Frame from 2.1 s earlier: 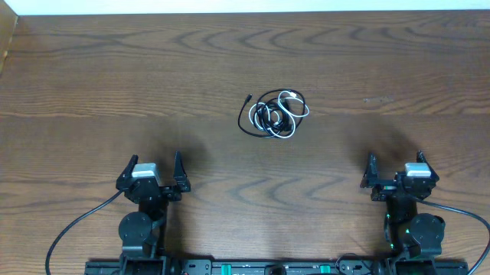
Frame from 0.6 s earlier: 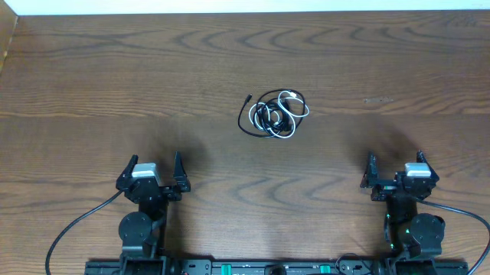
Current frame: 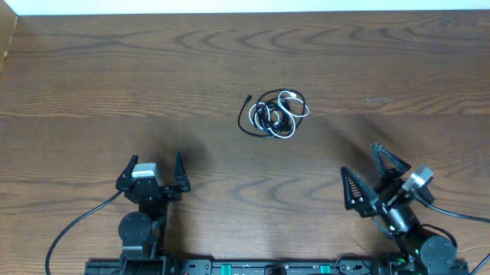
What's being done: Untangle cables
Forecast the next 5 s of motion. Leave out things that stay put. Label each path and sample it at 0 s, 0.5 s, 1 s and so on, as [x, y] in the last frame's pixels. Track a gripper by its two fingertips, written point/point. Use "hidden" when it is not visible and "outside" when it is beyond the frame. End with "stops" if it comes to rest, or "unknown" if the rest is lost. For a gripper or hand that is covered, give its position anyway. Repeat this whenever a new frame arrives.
white cable: [279, 115] [279, 115] [279, 115] [279, 115] [279, 115] [279, 115] [279, 115] [279, 115] [279, 115] [279, 117] [283, 127]
black cable with blue plug: [270, 115] [270, 115] [270, 115] [270, 115] [270, 115] [270, 115] [270, 115] [270, 115] [270, 115] [270, 117] [271, 125]
robot's left gripper: [137, 157]/[177, 154] [137, 157]/[177, 154] [137, 157]/[177, 154] [137, 157]/[177, 154] [137, 157]/[177, 154] [178, 149]/[207, 161] [172, 149]/[206, 157] [190, 131]/[219, 114] [222, 144]/[248, 126] [214, 149]/[243, 134] [213, 149]/[242, 135]
robot's right gripper: [343, 168]/[369, 146] [349, 203]/[381, 158] [346, 144]/[381, 117] [309, 131]/[340, 124] [295, 143]/[330, 140] [292, 126]/[328, 125] [297, 131]/[334, 131] [315, 113]/[353, 117] [302, 104]/[320, 106] [285, 117]/[300, 116] [287, 122]/[290, 121]

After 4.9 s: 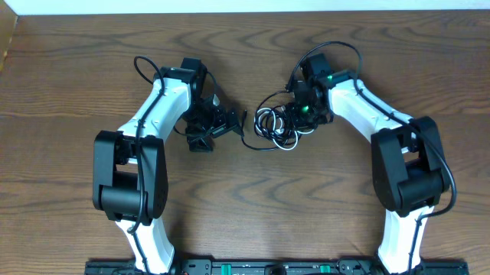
white cable: [283, 127] [283, 127] [281, 126] [280, 124] [280, 120] [302, 95] [332, 125] stops
black cable with blue plug: [271, 125] [271, 125] [271, 125] [271, 123] [270, 121] [282, 126] [301, 136] [302, 154] stops
thin black cable: [278, 125] [278, 125] [278, 125] [277, 123] [277, 121] [292, 124] [311, 125] stops
robot's right gripper: [287, 125]/[289, 125] [291, 106]/[303, 106] [290, 130]/[309, 124] [301, 125]/[302, 124] [299, 100]/[299, 100] [320, 28]/[320, 28] outside [312, 70]/[343, 71] [295, 95]/[332, 88] [338, 131]/[375, 136] [341, 128]/[354, 131]

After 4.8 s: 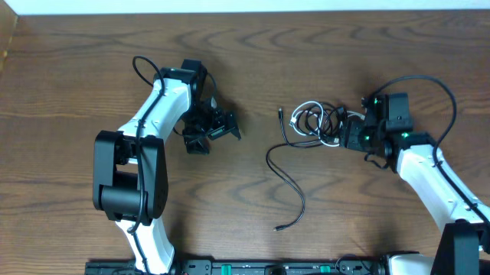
white cable: [328, 125] [328, 125] [327, 125] [326, 125] [326, 125] [326, 125] [326, 124] [317, 97] [329, 70] [337, 65] [328, 83]
black cable with blue plug: [302, 156] [302, 156] [301, 157] [301, 157] [301, 158] [301, 158] [301, 158] [289, 143] [284, 147] [283, 149] [289, 155]
thin black cable: [314, 126] [314, 126] [311, 126] [311, 126] [311, 126] [311, 126] [311, 125] [305, 111] [323, 129] [325, 134] [340, 147]
robot's left gripper: [209, 151]/[239, 137] [209, 150]/[239, 137] [209, 150]/[239, 136] [209, 150]/[239, 136] [209, 150]/[239, 136] [209, 150]/[239, 136] [209, 150]/[239, 136] [209, 150]/[239, 136] [209, 149]/[239, 136] [224, 146]/[251, 134] [236, 113]/[258, 116]
robot's right gripper: [339, 132]/[360, 136] [336, 129]/[345, 131] [338, 123]/[338, 123] [331, 66]/[333, 66] [338, 138]/[356, 139] [340, 133]/[350, 132] [342, 132]/[342, 132] [320, 70]/[320, 70] [341, 5]/[341, 5] outside [338, 0]/[338, 0]

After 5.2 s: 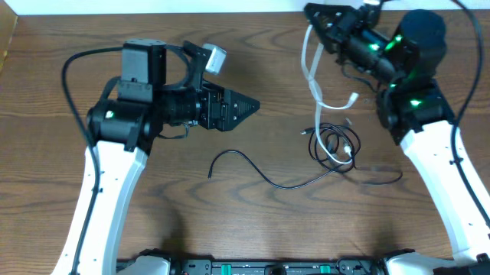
white cable: [323, 92] [299, 98] [298, 96] [298, 97] [298, 98] [294, 97] [269, 83] [245, 69] [223, 61] [210, 38] [193, 29]
thin black cable: [348, 154] [353, 160] [353, 160] [353, 160] [354, 160] [354, 161] [354, 163] [355, 165] stops
robot's left gripper: [234, 95]/[257, 106] [261, 76]/[283, 91] [259, 63]/[282, 76] [267, 67]/[279, 74] [273, 70]/[277, 73] [275, 58]/[276, 58] [257, 17]/[258, 17] [238, 10]/[239, 10] [206, 6]/[207, 5] outside outside
robot's right gripper: [306, 9]/[306, 9] [273, 19]/[273, 19] [267, 25]/[267, 25] [265, 27]/[265, 27] [263, 29]/[263, 29] [287, 18]/[290, 37] [339, 66]/[358, 90] [293, 116]/[318, 105] [297, 125]/[327, 119] [297, 132]/[326, 131] [296, 131]/[325, 131]

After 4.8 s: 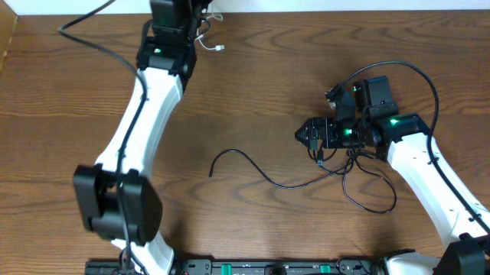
white cable: [203, 24] [177, 35] [164, 44] [162, 45] [163, 45] [163, 44] [162, 44] [161, 44] [161, 44] [160, 43] [153, 41]
robot's left gripper: outside [119, 3]/[125, 1] [28, 80]/[63, 65] [125, 52]/[148, 43] [174, 58]/[200, 58] [155, 64]/[179, 69] [138, 69]/[142, 69] [65, 57]/[87, 49] [162, 47]/[191, 44] [165, 54]/[192, 55] [166, 54]/[177, 54]
robot's right gripper: [297, 134]/[326, 134] [298, 140]/[328, 142] [292, 145]/[322, 146] [287, 149]/[317, 147] [288, 149]/[318, 148] [289, 149]/[320, 148] [289, 149]/[321, 149] [290, 149]/[322, 150] [290, 149]/[322, 150] [291, 151]/[322, 151] [293, 155]/[325, 156]

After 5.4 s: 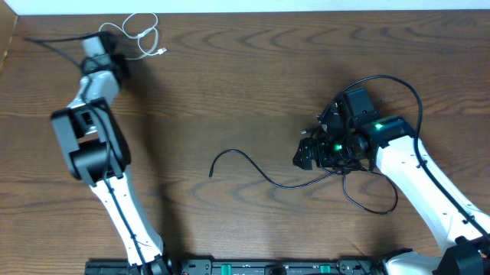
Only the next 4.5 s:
black cable with blue plug: [292, 158] [292, 158] [292, 158] [292, 158] [292, 158] [292, 158] [292, 157] [298, 149] [304, 132] [284, 119]
thin black cable: [356, 168] [356, 168] [356, 168] [356, 168] [356, 168] [356, 168] [357, 168] [361, 171] [367, 174] [367, 172]
robot's left gripper: [100, 69]/[116, 66] [94, 43]/[125, 28] [207, 88]/[231, 74] [289, 137]/[320, 154] [319, 168]/[335, 180] [326, 171]/[340, 181] [331, 180]/[332, 180] [346, 139]/[348, 140] [325, 97]/[327, 98] [299, 75]/[300, 76]
robot's right gripper: [295, 161]/[327, 163] [296, 154]/[329, 157] [360, 133]/[383, 156] [418, 138]/[429, 173] [421, 145]/[433, 182] [420, 146]/[432, 183] [420, 147]/[431, 184] [408, 150]/[424, 184] [371, 133]/[382, 148] [346, 131]/[354, 133]

